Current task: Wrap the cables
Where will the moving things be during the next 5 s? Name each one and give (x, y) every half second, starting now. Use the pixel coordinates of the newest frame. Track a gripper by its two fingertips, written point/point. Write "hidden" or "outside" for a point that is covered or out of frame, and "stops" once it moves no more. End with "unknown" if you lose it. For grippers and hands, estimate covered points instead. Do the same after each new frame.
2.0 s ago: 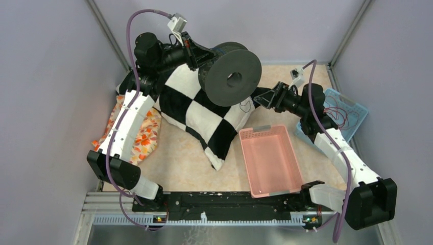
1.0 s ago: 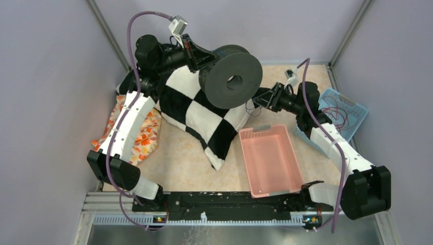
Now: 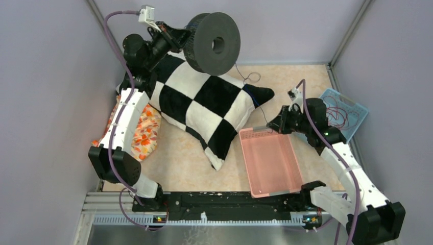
dark grey spool: (212, 43) (183, 36) (177, 45) (205, 56) (203, 53) (213, 57) (229, 80) (233, 103) (235, 100) (232, 75) (233, 73)
thin blue cable: (249, 87) (237, 96) (232, 102) (233, 107) (221, 88) (232, 69) (252, 66) (264, 77) (260, 96) (254, 98) (245, 100)
robot's left gripper: (192, 30)/(192, 30) (159, 28)/(159, 28) (152, 32)/(152, 32) (189, 41)/(189, 41) (190, 41)/(190, 41) (210, 40)/(210, 40) (234, 63)/(234, 63) (236, 88)/(236, 88) (231, 75)/(231, 75) (217, 50)/(217, 50) (215, 58)/(215, 58)
robot's right gripper: (268, 124)/(268, 124) (273, 139)/(273, 139) (276, 140)/(276, 140) (245, 140)/(245, 140) (222, 111)/(222, 111) (233, 72)/(233, 72) (261, 51)/(261, 51) (286, 54)/(286, 54) (277, 101)/(277, 101) (255, 119)/(255, 119) (243, 118)/(243, 118)

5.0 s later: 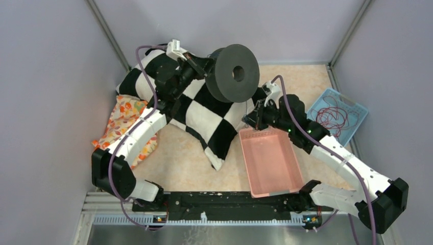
dark grey spool: (233, 73) (243, 78) (246, 88) (249, 97) (248, 104) (248, 108) (247, 112) (244, 110) (241, 98) (238, 88) (237, 85)
thin blue cable: (244, 100) (239, 94) (243, 97) (247, 100) (248, 104) (248, 108) (247, 114) (244, 117) (243, 107) (242, 97) (241, 93)
robot's left gripper: (215, 58)/(215, 58) (232, 66)/(232, 66) (240, 75)/(240, 75) (246, 83)/(246, 83) (248, 91)/(248, 91) (249, 95)/(249, 95) (250, 97)/(250, 97) (250, 100)/(250, 100) (239, 80)/(239, 80) (237, 72)/(237, 72) (236, 71)/(236, 71)
robot's right gripper: (243, 118)/(243, 118) (236, 113)/(236, 113) (234, 109)/(234, 109) (241, 99)/(241, 99) (251, 91)/(251, 91) (254, 95)/(256, 94) (259, 94)/(261, 94) (256, 102)/(260, 100) (278, 99)/(293, 95) (257, 120)/(267, 122) (245, 104)/(251, 105)

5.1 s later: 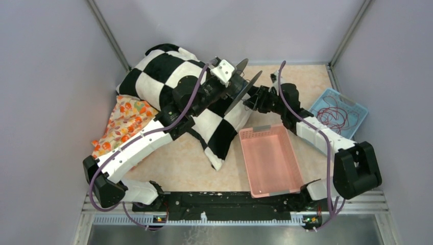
dark grey spool: (237, 85) (236, 82) (233, 78) (235, 85) (237, 95) (239, 104) (237, 111) (240, 106) (243, 100) (243, 92) (239, 87)
thin blue cable: (240, 92) (240, 91) (235, 93) (236, 92) (239, 90) (244, 97) (244, 103) (243, 104) (244, 101) (244, 93) (239, 90)
robot's left gripper: (235, 71)/(235, 71) (233, 68)/(233, 68) (228, 63)/(228, 63) (232, 65)/(232, 65) (237, 79)/(237, 79) (240, 88)/(240, 88) (235, 89)/(235, 89) (233, 80)/(233, 80) (232, 76)/(232, 76) (228, 78)/(228, 78) (215, 73)/(215, 73)
robot's right gripper: (244, 102)/(249, 103) (244, 103)/(244, 103) (238, 118)/(238, 118) (237, 98)/(237, 98) (253, 72)/(253, 72) (261, 87)/(261, 87) (258, 99)/(258, 99) (255, 106)/(255, 106) (256, 101)/(256, 101) (255, 94)/(255, 94) (244, 105)/(244, 105)

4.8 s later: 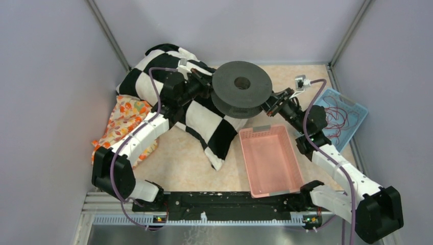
dark grey spool: (242, 89) (234, 82) (234, 81) (244, 77) (265, 81) (283, 88) (289, 92) (289, 95) (265, 99) (267, 92) (282, 89)
thin blue cable: (242, 91) (234, 86) (234, 85) (244, 80) (265, 82) (283, 88) (289, 92) (288, 94) (264, 97) (266, 90) (280, 87)
black and white checkered pillow: (193, 101) (193, 101) (193, 101) (193, 101) (193, 101) (193, 101) (193, 101) (192, 101) (181, 101) stops
robot's left gripper: (224, 79)/(224, 79) (214, 77)/(214, 77) (215, 75)/(215, 75) (229, 66)/(229, 66) (259, 60)/(259, 60) (279, 72)/(279, 72) (283, 74)/(283, 74) (279, 79)/(279, 79) (257, 84)/(257, 84) (258, 76)/(258, 76) (271, 73)/(271, 73)
robot's right gripper: (253, 95)/(253, 94) (242, 107)/(242, 107) (247, 107)/(252, 100) (285, 95)/(306, 95) (301, 88)/(324, 92) (316, 86)/(341, 94) (319, 95)/(343, 104) (316, 99)/(338, 108) (306, 100)/(329, 108) stops

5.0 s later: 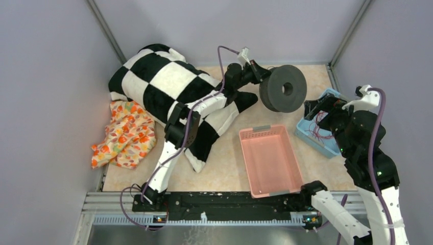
dark grey spool: (283, 89) (286, 89) (286, 94) (287, 98) (286, 99) (285, 102) (292, 106) stops
thin blue cable: (281, 87) (284, 87) (285, 92) (286, 97) (286, 99) (285, 102) (292, 106) stops
robot's left gripper: (272, 72)/(272, 72) (276, 73)/(276, 73) (278, 80)/(278, 80) (276, 83)/(278, 83) (273, 86)/(276, 85) (267, 90)/(272, 90) (262, 86)/(272, 88) (258, 67)/(270, 70) (246, 68)/(262, 75) (200, 91)/(219, 98) (190, 101)/(210, 104)
robot's right gripper: (307, 100)/(330, 108) (310, 104)/(333, 111) (311, 106)/(334, 114) (312, 108)/(334, 116) (309, 108)/(331, 116) (308, 109)/(329, 117) (305, 110)/(327, 118) (302, 115)/(324, 123) (294, 119)/(316, 125) (289, 106)/(311, 111) (300, 107)/(323, 114)

